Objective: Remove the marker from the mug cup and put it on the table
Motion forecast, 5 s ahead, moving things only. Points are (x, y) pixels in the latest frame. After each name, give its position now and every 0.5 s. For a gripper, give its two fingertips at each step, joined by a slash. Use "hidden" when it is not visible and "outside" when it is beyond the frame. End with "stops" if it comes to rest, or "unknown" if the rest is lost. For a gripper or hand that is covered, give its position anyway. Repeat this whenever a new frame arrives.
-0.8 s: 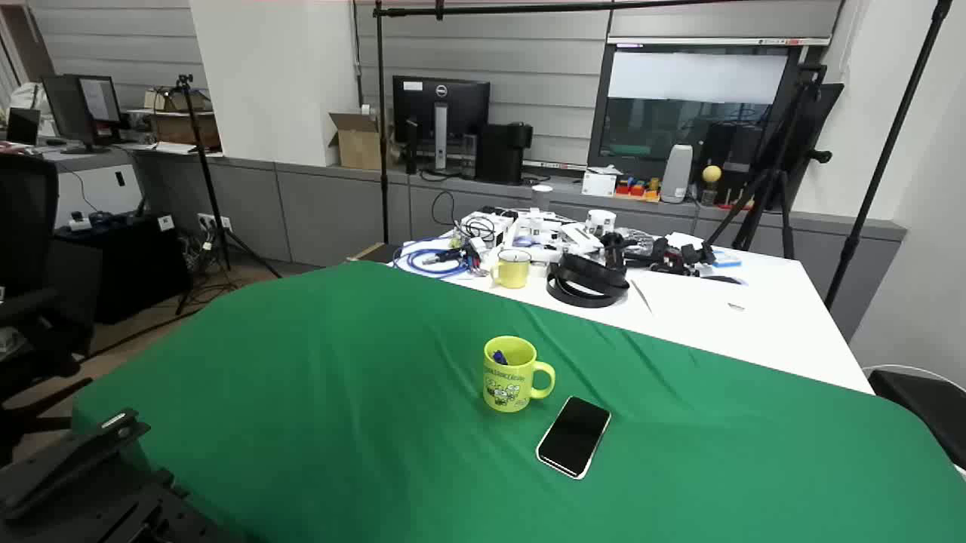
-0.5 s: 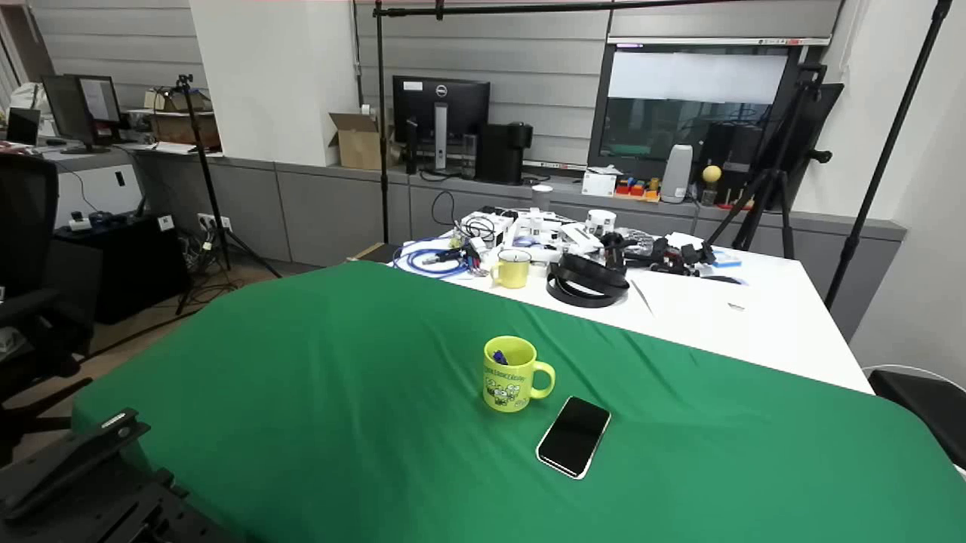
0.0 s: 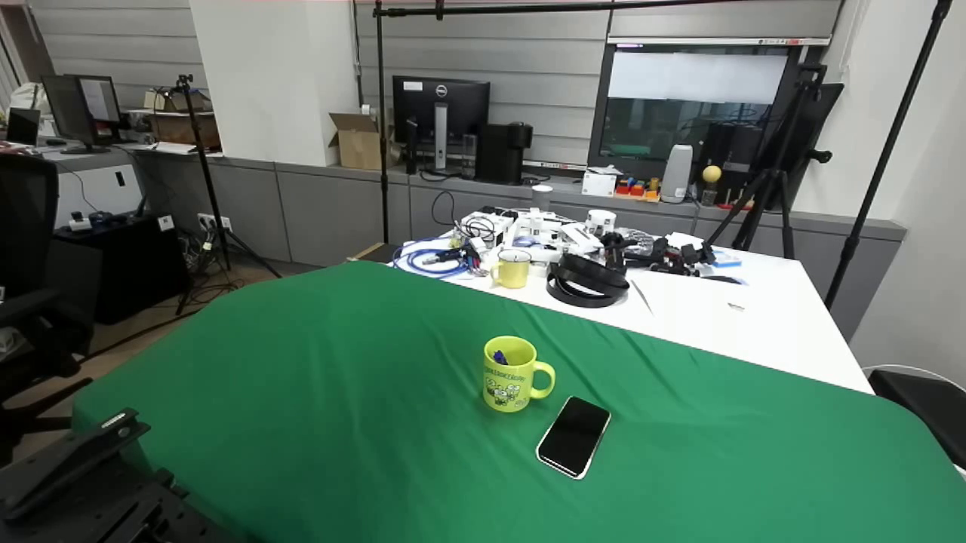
gripper: outside (673, 138)/(584, 138) (619, 240)/(551, 234) (580, 266)/(521, 257) (581, 268)/(522, 259) (591, 313)/(539, 290) (569, 363)/(527, 328) (536, 370)/(502, 332) (515, 369)/(492, 340) (503, 364)/(495, 354) (491, 362)/(485, 354)

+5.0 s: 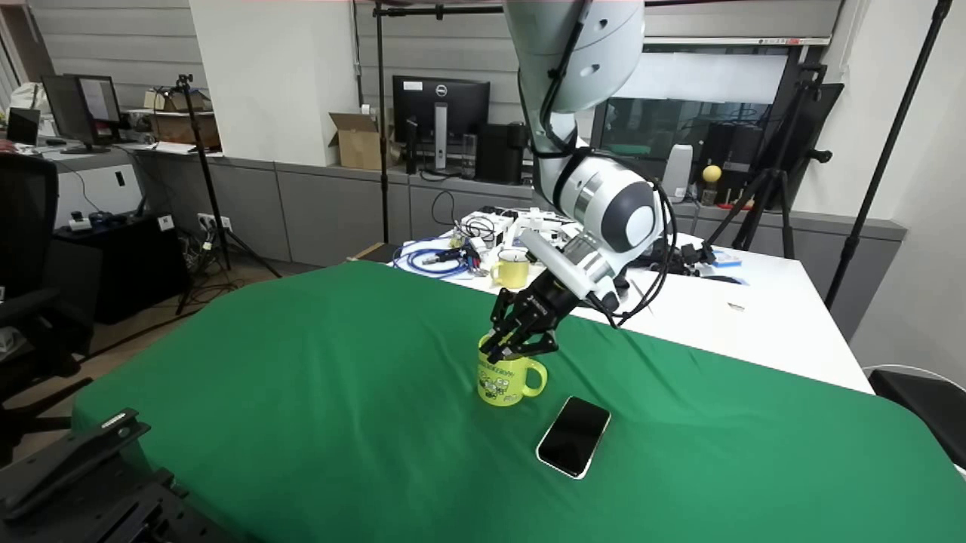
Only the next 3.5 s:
blue-capped marker: (500, 370) (496, 360) (486, 291) (468, 278) (429, 299) (404, 304) (394, 332) (391, 342)
gripper: (491, 362)/(485, 354) (489, 354)/(483, 346) (482, 287)/(476, 280) (466, 268)/(458, 262) (431, 319)/(422, 316) (409, 311)/(401, 309) (400, 346)/(389, 345) (414, 327)/(379, 324)

